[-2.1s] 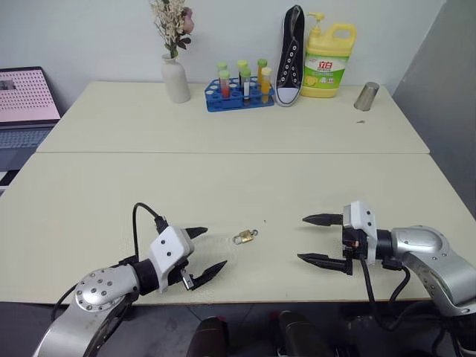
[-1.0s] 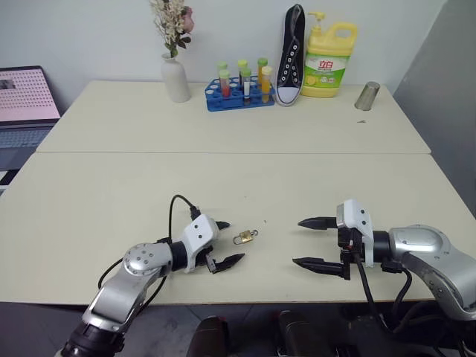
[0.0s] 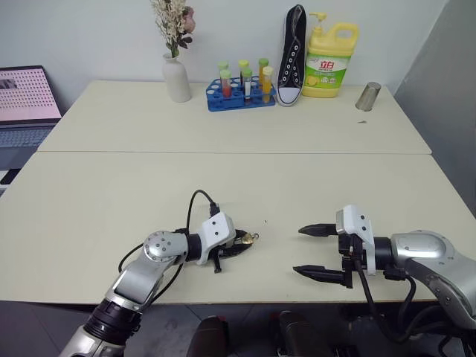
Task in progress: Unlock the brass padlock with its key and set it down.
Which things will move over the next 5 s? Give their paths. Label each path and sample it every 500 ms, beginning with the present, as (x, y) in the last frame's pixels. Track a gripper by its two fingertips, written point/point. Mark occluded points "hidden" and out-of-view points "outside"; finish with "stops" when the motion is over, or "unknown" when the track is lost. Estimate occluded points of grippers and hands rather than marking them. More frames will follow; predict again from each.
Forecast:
brass padlock: (244, 239) (258, 229) (269, 218) (268, 218) (268, 220) (268, 221) (266, 226) (266, 221) (267, 213) stops
small silver key: (255, 237) (270, 229) (282, 219) (280, 219) (281, 221) (281, 221) (279, 227) (279, 221) (280, 212) stops
left gripper: (248, 234)/(252, 244) (262, 228)/(266, 228) (273, 222)/(277, 211) (271, 222)/(276, 212) (271, 224)/(275, 213) (271, 225)/(276, 215) (270, 230)/(274, 220) (270, 224)/(274, 214) (271, 216)/(274, 205) stops
right gripper: (298, 231)/(293, 268) (295, 216)/(287, 248) (288, 205)/(279, 231) (283, 214)/(277, 231) (279, 219)/(278, 221) (279, 218)/(278, 220) (282, 213)/(281, 214) (283, 204)/(281, 210) (279, 204)/(275, 215) (278, 206)/(276, 213) (278, 209)/(277, 211)

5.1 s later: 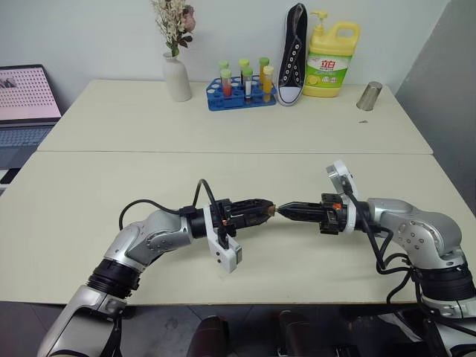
left gripper: (271, 215)/(273, 204) (270, 216)/(273, 205) (271, 216)/(274, 205) (272, 216)/(275, 204) (272, 217)/(275, 206) (272, 220)/(274, 205) (271, 222)/(270, 201) (264, 211)/(263, 194) (257, 200)/(259, 196) (265, 213)/(266, 208) (269, 212)/(270, 209)
right gripper: (277, 209)/(277, 210) (277, 210)/(276, 212) (279, 208)/(277, 214) (280, 204)/(277, 217) (274, 206)/(270, 219) (273, 208)/(270, 217) (273, 209)/(271, 216) stops

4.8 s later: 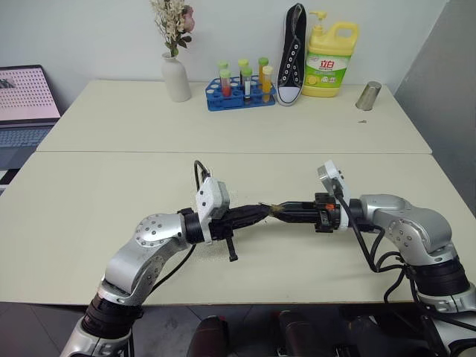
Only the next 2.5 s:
brass padlock: (271, 210) (272, 209) (273, 209) (274, 215) (274, 220) (273, 225)
left gripper: (269, 211)/(270, 208) (263, 213)/(264, 212) (253, 215)/(253, 217) (236, 221)/(239, 238) (233, 214)/(240, 240) (230, 206)/(241, 242)
right gripper: (275, 207)/(273, 215) (276, 207)/(274, 215) (277, 208)/(274, 216) (283, 213)/(280, 225) (291, 214)/(287, 234) (298, 215)/(295, 242)

